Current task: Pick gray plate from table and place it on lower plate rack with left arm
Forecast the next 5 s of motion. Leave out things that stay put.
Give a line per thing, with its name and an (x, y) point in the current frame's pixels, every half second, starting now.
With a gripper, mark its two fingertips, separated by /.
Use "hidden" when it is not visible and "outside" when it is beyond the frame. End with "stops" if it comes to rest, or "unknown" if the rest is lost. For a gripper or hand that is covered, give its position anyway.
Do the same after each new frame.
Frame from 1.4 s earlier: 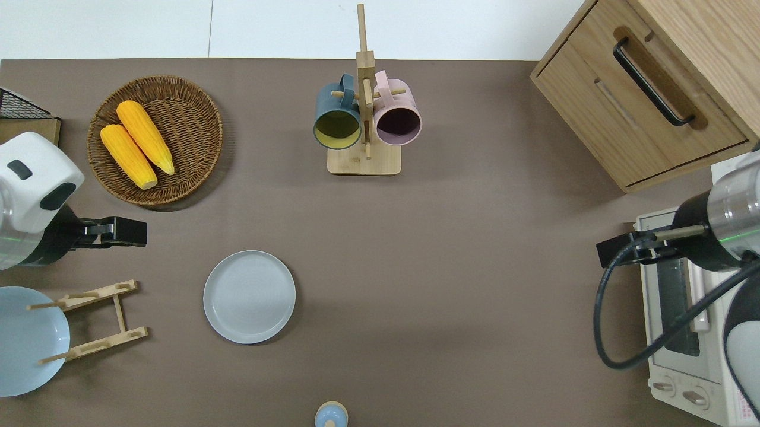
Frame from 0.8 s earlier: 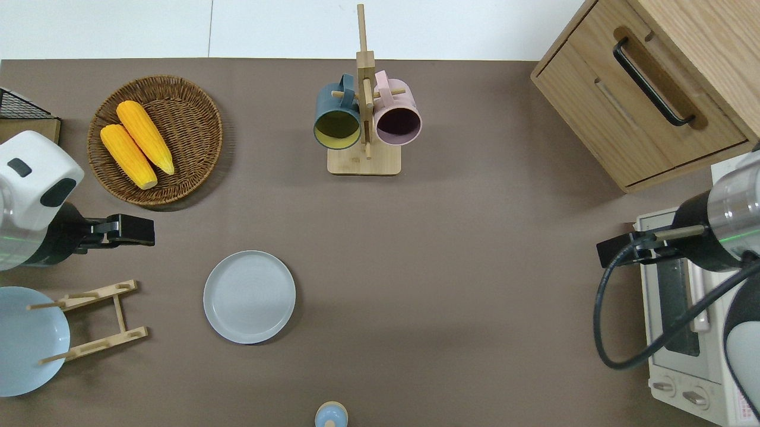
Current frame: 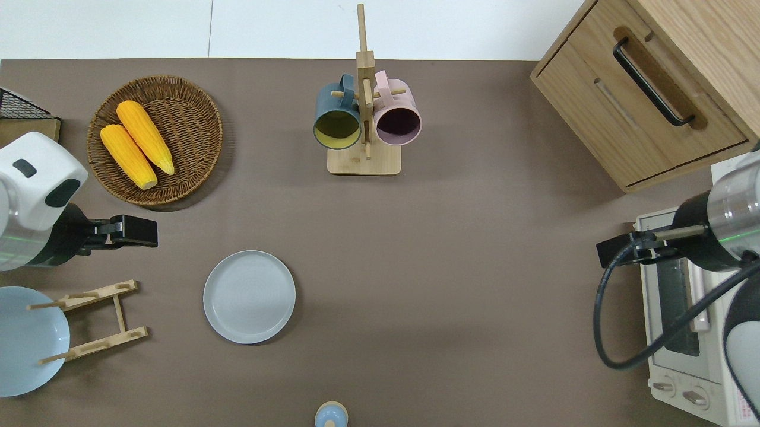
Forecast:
gray plate: (249, 297) (249, 297) (249, 297) (249, 297) (249, 297) (250, 295) (237, 290) (183, 284) (118, 309) (79, 319) (73, 322)
robot's left gripper: (153, 240)/(92, 249) (176, 256)/(121, 264) (201, 279)/(153, 287) (221, 296)/(178, 305) (226, 303)/(196, 310) (215, 307)/(211, 308) (205, 297)/(204, 297) (133, 294)/(131, 295) (60, 328)/(58, 329) (24, 336)/(22, 337) (9, 336)/(6, 337)

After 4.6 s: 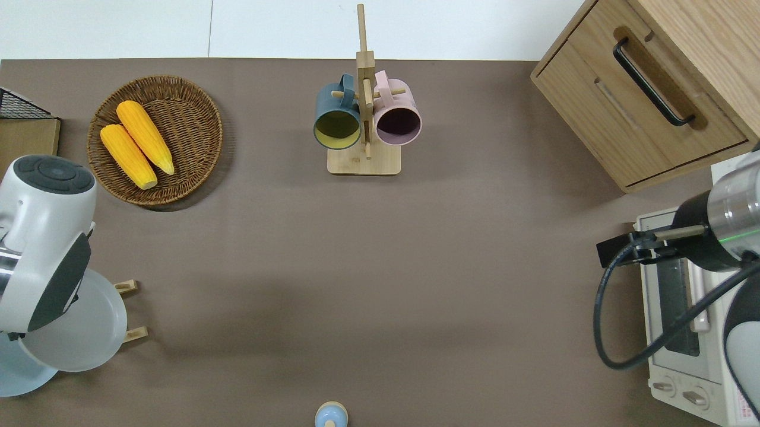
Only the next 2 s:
robot's left gripper: (17, 336)/(15, 337) (12, 337)/(10, 337) (35, 332)/(22, 336) (79, 317)/(18, 332) (149, 244)/(91, 268)

